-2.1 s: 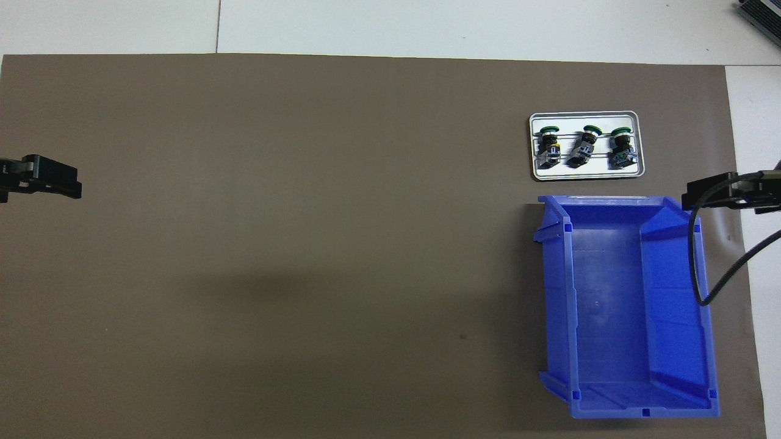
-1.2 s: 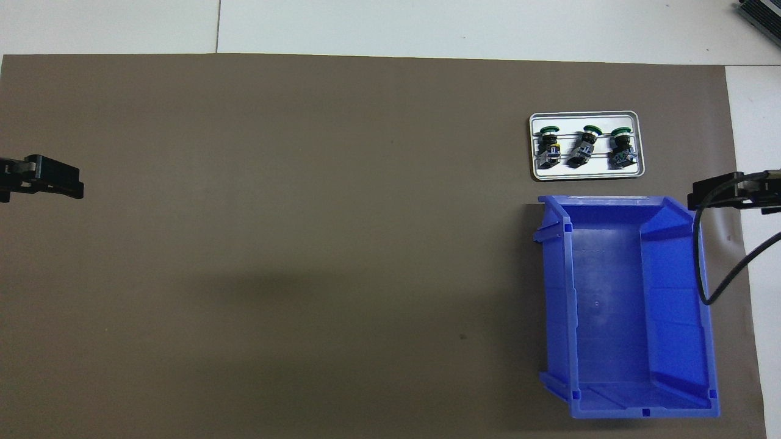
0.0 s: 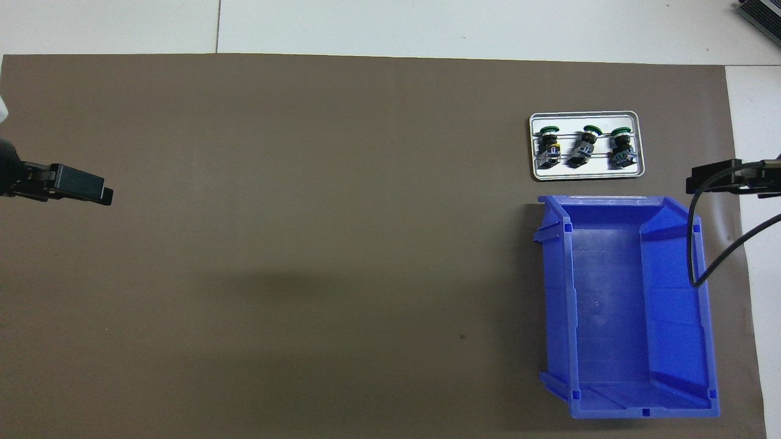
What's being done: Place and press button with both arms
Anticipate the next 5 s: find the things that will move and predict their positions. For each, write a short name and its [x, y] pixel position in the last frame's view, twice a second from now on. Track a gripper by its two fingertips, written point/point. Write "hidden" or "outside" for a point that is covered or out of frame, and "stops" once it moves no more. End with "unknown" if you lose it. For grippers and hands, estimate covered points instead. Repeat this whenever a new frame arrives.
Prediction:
green push button: [585, 145] [585, 145] [585, 145] [585, 145] [585, 145] [586, 144] [587, 141] [574, 125] hidden hidden [323, 232]
robot's left gripper: [104, 198]/[42, 195] [96, 207]/[33, 204] [95, 208]/[32, 205] [95, 208]/[32, 205] [95, 208]/[32, 205] [95, 208]/[32, 205] [95, 208]/[32, 205] [95, 208]/[32, 205] [108, 209]/[45, 204] [112, 210]/[49, 203] [103, 214]/[44, 199]
robot's right gripper: [758, 181]/[691, 177] [681, 140]/[629, 128] [626, 143]/[585, 126] [611, 149]/[574, 130] [604, 154]/[569, 136] [590, 153]/[574, 144] [607, 137]/[593, 130] [586, 131]/[575, 117] [437, 177]/[433, 159] [341, 234]/[339, 218] [317, 241]/[315, 226]

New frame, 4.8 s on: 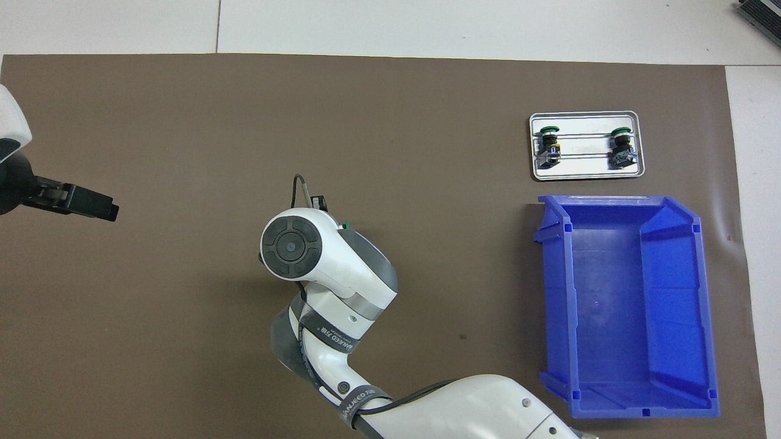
green push button: [330, 232] [319, 235] [316, 243] hidden hidden [314, 249] [314, 249] [314, 249] [314, 249] hidden hidden
robot's left gripper: [108, 212]/[47, 201] [102, 217]/[45, 196] [114, 217]/[62, 186] [144, 233]/[108, 188] [161, 249]/[143, 195] [228, 256]/[215, 202] [277, 260]/[269, 211] [297, 260]/[290, 214] [323, 260]/[315, 218] [328, 266]/[321, 224] [331, 274]/[325, 235]
robot's right gripper: [324, 240]/[322, 225] [317, 242]/[315, 227] [313, 254]/[312, 239] [316, 262]/[314, 232] [357, 244]/[344, 197] [463, 204]/[431, 164] [588, 173]/[541, 146] [685, 191]/[626, 173] [773, 198]/[703, 183] [780, 209]/[709, 196] [774, 210]/[704, 198]

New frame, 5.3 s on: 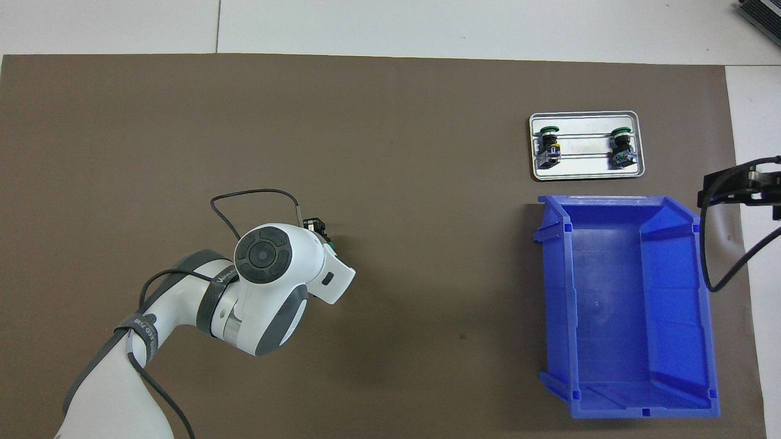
robot's left gripper: [330, 270]/[325, 240] [328, 276]/[324, 235] [325, 277]/[323, 236] [326, 273]/[326, 244] [326, 263]/[325, 247] [323, 248]/[323, 244] [323, 251]/[321, 235] [323, 251]/[321, 234] [323, 244]/[320, 226] [317, 240]/[315, 222] [313, 240]/[309, 215]

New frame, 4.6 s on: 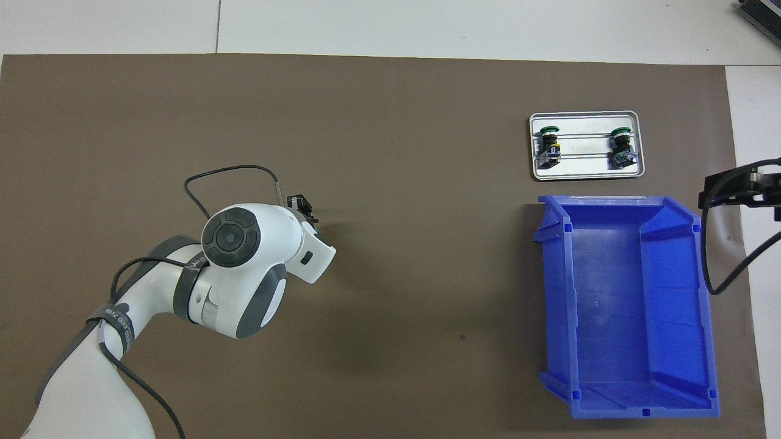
robot's left gripper: [316, 239]/[313, 220] [313, 241]/[308, 215] [314, 242]/[308, 210] [320, 229]/[306, 194] [263, 215]/[234, 189] [283, 221]/[254, 215] [278, 234]/[278, 234] [288, 231]/[288, 231] [294, 234]/[293, 234] [294, 234]/[293, 234] [270, 213]/[270, 213]

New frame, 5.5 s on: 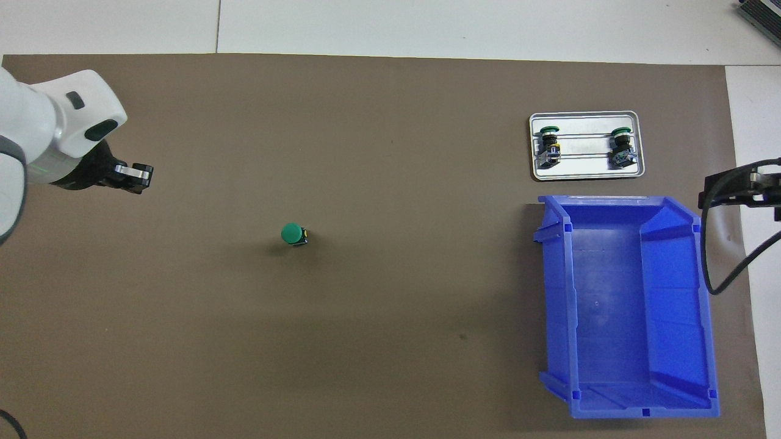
robot's left gripper: [135, 185]/[134, 185] [92, 186]/[55, 182] [115, 186]/[48, 179] [124, 197]/[58, 190] [100, 196]/[33, 192] stops
robot's right gripper: [776, 212]/[705, 201] [751, 209]/[681, 203] [562, 215]/[502, 208] [393, 230]/[342, 223] [339, 234]/[291, 232] [320, 230]/[274, 232] [316, 222]/[270, 227] [315, 225]/[278, 230] [307, 225]/[290, 228] [325, 191]/[306, 192] [459, 144]/[437, 143]

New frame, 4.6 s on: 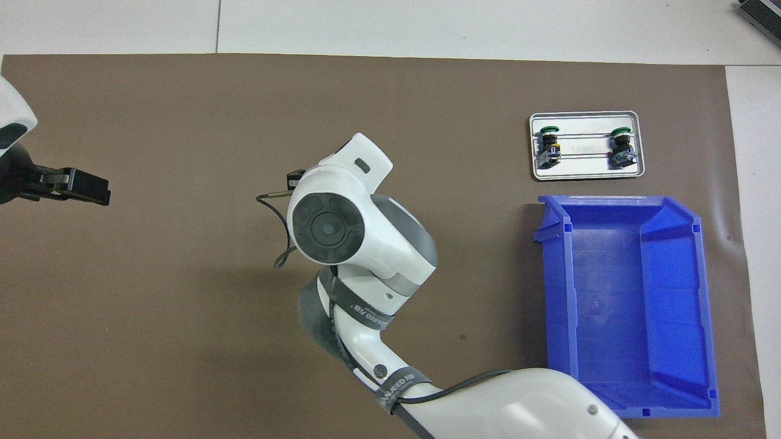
green push button: hidden hidden [589, 176] [598, 213] [608, 252] stops
robot's right gripper: [344, 172]/[325, 172] [496, 143]/[474, 142] [633, 179]/[613, 179] [645, 225]/[627, 225] [621, 246]/[605, 246] [626, 248]/[595, 248] [660, 226]/[613, 226] [751, 213]/[691, 212] outside/[744, 207] outside/[733, 205] [774, 214]/[704, 208]

